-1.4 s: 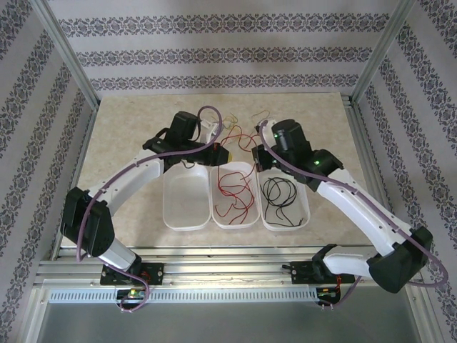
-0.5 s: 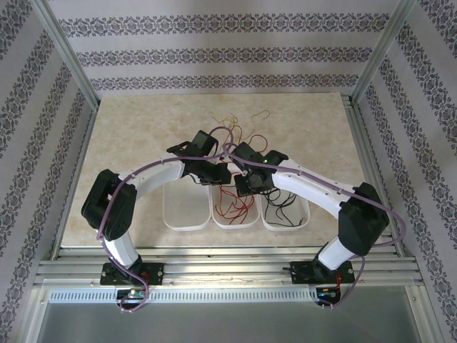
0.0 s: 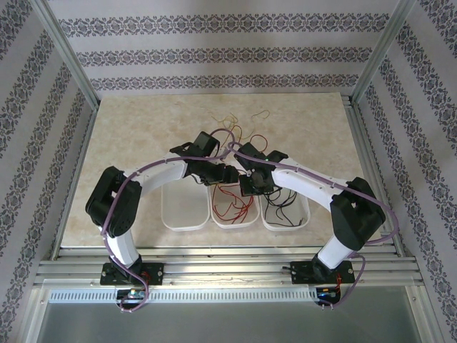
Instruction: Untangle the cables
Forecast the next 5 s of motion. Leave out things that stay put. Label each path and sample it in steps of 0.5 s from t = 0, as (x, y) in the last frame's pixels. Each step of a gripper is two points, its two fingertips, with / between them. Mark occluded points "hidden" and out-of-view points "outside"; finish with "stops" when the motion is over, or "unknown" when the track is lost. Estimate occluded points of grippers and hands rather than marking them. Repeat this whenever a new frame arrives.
red cable: (242, 141) (242, 141) (242, 141) (242, 141) (242, 141) (242, 141) (242, 141) (243, 141) (248, 139) (249, 127) (253, 114)
robot's left gripper: (223, 182)/(236, 181) (218, 165)/(236, 164) (190, 158)/(214, 155) (181, 158)/(205, 154) (186, 150)/(210, 147) (224, 122)/(240, 124) (226, 129)/(239, 133) (232, 137)/(232, 137) (241, 133)/(241, 134) (251, 113)/(251, 113) (252, 99)/(252, 99)
robot's right gripper: (250, 191)/(250, 191) (251, 192)/(252, 192) (246, 195)/(246, 195) (243, 190)/(251, 188) (253, 164)/(264, 163) (265, 144)/(291, 148) (269, 144)/(294, 149) (271, 144)/(296, 150) (278, 145)/(303, 152) (283, 145)/(309, 153) (287, 146)/(312, 155)

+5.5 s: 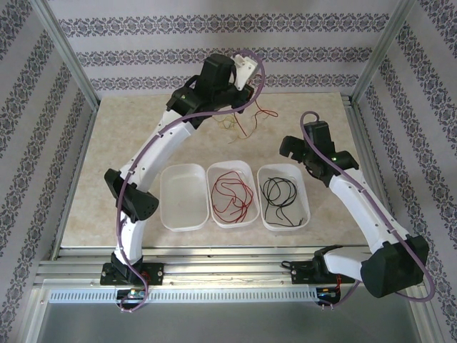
red cable: (253, 111) (238, 122) (226, 144) (225, 167) (227, 180) (230, 191) (231, 194) stops
robot's left gripper: (248, 89)/(248, 89) (233, 105)/(233, 105) (222, 124)/(222, 124) (226, 149)/(226, 149) (226, 157)/(226, 157) (238, 171)/(238, 171) (235, 180)/(235, 180) (238, 180)/(238, 180) (236, 187)/(236, 188) (233, 182)/(245, 190) (228, 163)/(247, 176)

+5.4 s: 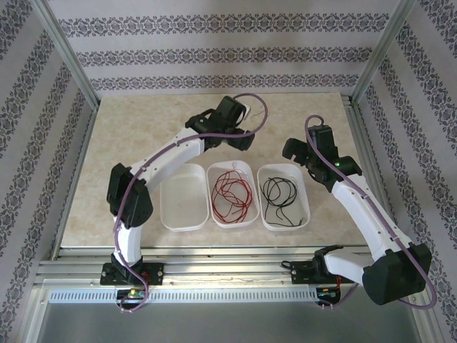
yellow cable: (248, 124) (248, 124) (248, 124) (248, 124) (248, 125) (249, 125) (246, 125) (236, 130) (234, 130) stops
robot's left gripper: (224, 127)/(246, 138) (220, 107)/(240, 113) (215, 115)/(232, 116) (218, 122)/(230, 122) (217, 126)/(230, 125) (223, 129)/(225, 128) (220, 118)/(220, 118) stops
robot's right gripper: (291, 147)/(316, 157) (295, 148)/(320, 159) (294, 148)/(319, 160) (291, 150)/(315, 161) (290, 150)/(314, 161) (290, 150)/(314, 161) (290, 150)/(314, 161) (285, 147)/(309, 157) (260, 122)/(279, 128) (236, 127)/(250, 129) (232, 139)/(245, 140)

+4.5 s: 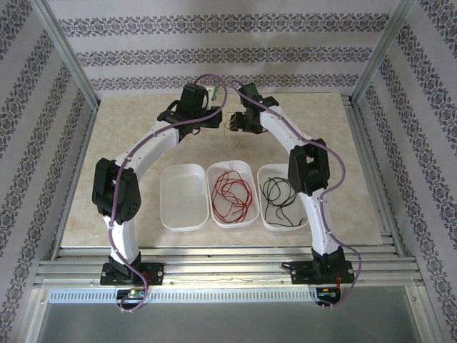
yellow cable: (223, 127) (223, 127) (224, 129) (220, 128) (217, 127) (213, 126) (198, 123) (183, 120) (174, 131) (172, 161) (182, 191)
yellow cable: (233, 131) (231, 132) (233, 134) (243, 133) (253, 132) (263, 131) (273, 128) (282, 125) (279, 133) (287, 145) (277, 145)
robot's left gripper: (219, 115)/(219, 115) (220, 116)/(220, 116) (220, 120)/(220, 120) (219, 118)/(219, 118) (213, 117)/(213, 117) (200, 119)/(200, 119) (195, 114)/(195, 114) (163, 109)/(163, 109) (160, 112)/(160, 112) (164, 154)/(164, 154) (172, 185)/(172, 185)
robot's right gripper: (236, 127)/(250, 129) (232, 139)/(245, 140) (233, 136)/(243, 138) (240, 140)/(242, 141) (260, 136)/(260, 136) (280, 126)/(281, 126) (290, 113)/(290, 113) (306, 113)/(306, 113) (312, 109)/(312, 109) (309, 105)/(310, 105) (306, 103)/(307, 104)

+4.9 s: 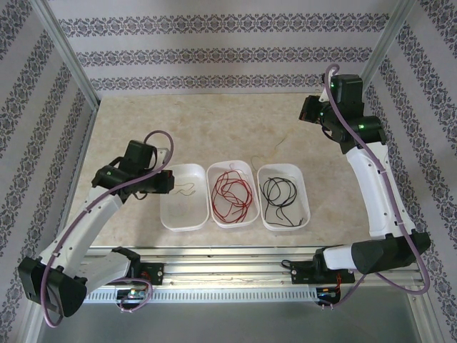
yellow cable: (182, 189) (183, 198) (184, 205) stops
yellow cable: (278, 146) (273, 144) (262, 144) (232, 153) (199, 173) (185, 190) (183, 198) stops
robot's left gripper: (172, 183)/(172, 183) (172, 192)/(178, 192) (157, 182)/(181, 182) (129, 168)/(154, 158) (121, 169)/(143, 154) (121, 170)/(142, 155) (121, 170)/(142, 154) (120, 169)/(142, 154) (121, 169)/(142, 154) (121, 169)/(142, 154) (116, 166)/(140, 153)
robot's right gripper: (307, 104)/(307, 104) (299, 101)/(299, 101) (278, 104)/(279, 104) (236, 117)/(236, 117) (190, 140)/(190, 140) (177, 159)/(178, 159) (181, 177)/(181, 176) (187, 189)/(188, 189) (187, 193)/(194, 187) (205, 159)/(216, 152) (287, 148)/(310, 150)

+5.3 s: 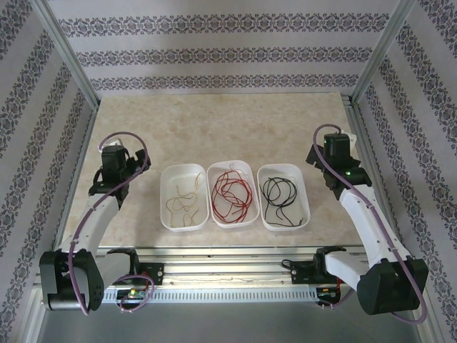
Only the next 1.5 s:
robot's left gripper: (116, 165)/(140, 155) (127, 159)/(151, 156) (135, 162)/(158, 161) (139, 159)/(162, 161)
robot's right gripper: (317, 152)/(344, 162) (321, 154)/(347, 162) (319, 153)/(345, 161) (310, 153)/(334, 160)

